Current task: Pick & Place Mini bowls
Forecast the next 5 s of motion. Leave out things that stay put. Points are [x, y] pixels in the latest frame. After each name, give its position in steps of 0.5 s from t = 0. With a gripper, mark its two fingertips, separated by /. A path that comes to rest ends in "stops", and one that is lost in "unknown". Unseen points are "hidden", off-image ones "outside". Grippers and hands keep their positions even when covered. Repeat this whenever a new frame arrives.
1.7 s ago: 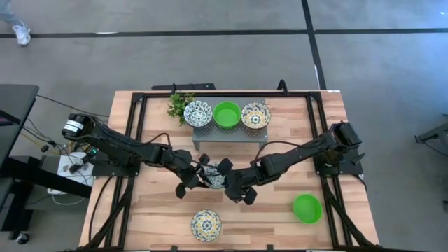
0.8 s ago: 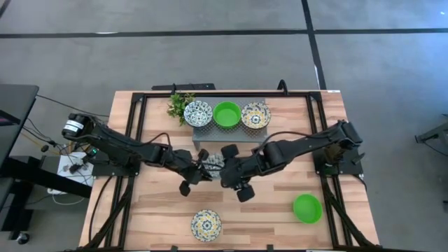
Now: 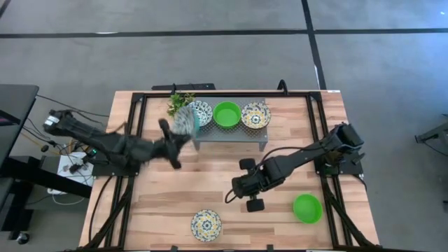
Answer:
blue patterned bowl: [186, 123] [195, 114] stops
robot's left gripper: [193, 137]/[193, 138] [199, 119]/[199, 120] [197, 120]/[197, 121] [199, 124]/[199, 125] [199, 122]/[199, 126] [198, 121]/[198, 128] [197, 120]/[197, 124] [198, 125]/[198, 125] [200, 128]/[199, 134] [185, 134]/[186, 139] [179, 149]/[179, 154]
robot's right gripper: [242, 188]/[242, 187] [239, 180]/[239, 180] [239, 181]/[239, 181] [239, 182]/[239, 181] [239, 182]/[239, 181] [239, 181]/[239, 181] [239, 182]/[239, 181] [239, 182]/[239, 181] [237, 180]/[236, 180] [231, 183]/[231, 178] [254, 202]/[256, 196]

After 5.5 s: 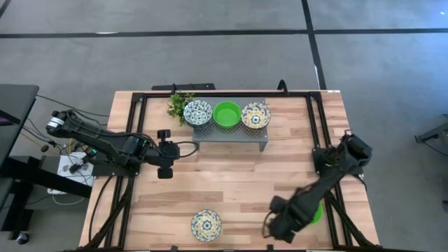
green bowl: [307, 209] [307, 209] [307, 209] [307, 209] [306, 208] [304, 206] [296, 198] [278, 175] [253, 142] [227, 110] [226, 110]
robot's right gripper: [290, 221]/[293, 215] [298, 226]/[302, 222] [296, 221]/[300, 217] [296, 219]/[300, 215] [297, 218]/[297, 218] [297, 218]/[297, 218] [290, 213]/[290, 213] [264, 186]/[264, 186] [237, 138]/[237, 138] [230, 124]/[230, 124] [230, 120]/[230, 118]

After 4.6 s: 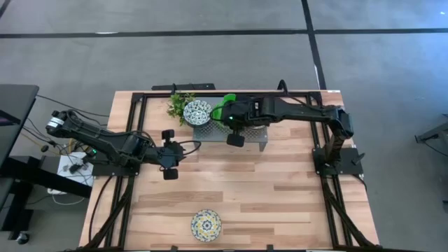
robot's left gripper: [185, 151]/[186, 156] [186, 151]/[186, 156] [187, 151]/[187, 156] [188, 151]/[188, 156] [191, 160]/[191, 166] [196, 182]/[195, 188] [202, 202]/[201, 207] [201, 213]/[200, 218] stops
robot's right gripper: [229, 122]/[229, 122] [228, 120]/[229, 118] [228, 122]/[228, 118] [231, 141]/[231, 137] [240, 178]/[240, 174] [253, 181]/[253, 177] [251, 181]/[251, 177] [253, 188]/[253, 184] [241, 182]/[241, 179] [236, 177]/[236, 174] [236, 177]/[236, 174]

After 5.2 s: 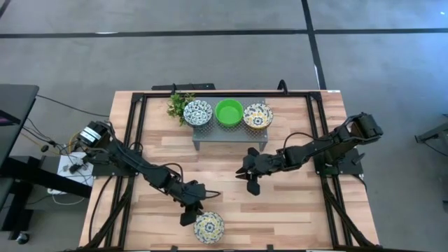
yellow patterned bowl: [209, 228] [205, 223] [205, 210] [205, 190] [206, 183] [205, 184] [207, 184] [212, 184] [218, 185] [230, 177] [245, 153]
robot's left gripper: [202, 210]/[201, 215] [202, 210]/[202, 214] [205, 198]/[205, 198] [202, 173]/[202, 174] [200, 173]/[200, 173] [200, 173]/[200, 173] [200, 173]/[200, 174] [201, 172]/[202, 175] [206, 169]/[208, 173] [202, 179]/[202, 183] [197, 184]/[197, 184]
robot's right gripper: [236, 177]/[236, 174] [236, 177]/[236, 174] [232, 186]/[231, 182] [228, 190]/[225, 181] [218, 191]/[215, 184] [217, 194]/[214, 188] [217, 189]/[215, 187] [216, 188]/[216, 187] [222, 194]/[222, 194] [234, 194]/[233, 194] [254, 165]/[254, 165]

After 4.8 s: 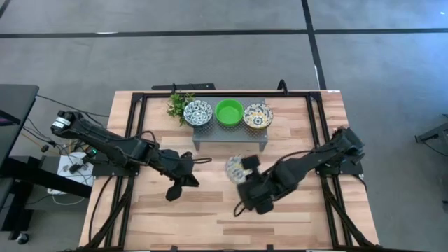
yellow patterned bowl: [239, 170] [253, 127] [258, 111] stops
robot's left gripper: [198, 185]/[198, 186] [194, 178]/[194, 178] [188, 172]/[188, 173] [186, 170]/[186, 171] [186, 170]/[186, 171] [186, 170]/[186, 170] [178, 143]/[178, 143] [166, 138]/[166, 138] [164, 139]/[164, 139] [167, 150]/[167, 150] [170, 147]/[170, 147]
robot's right gripper: [243, 183]/[243, 183] [255, 144]/[255, 144] [259, 125]/[259, 125] [259, 125]/[259, 124] [259, 126]/[259, 123] [257, 128]/[257, 124] [263, 147]/[263, 142] [274, 157]/[273, 153] [286, 146]/[285, 142] [284, 151]/[284, 147] [281, 146]/[281, 142]

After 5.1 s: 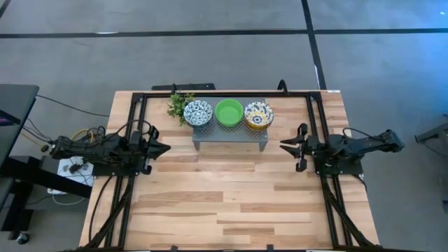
robot's left gripper: [171, 148]/[171, 148] [176, 151]/[176, 151] stops

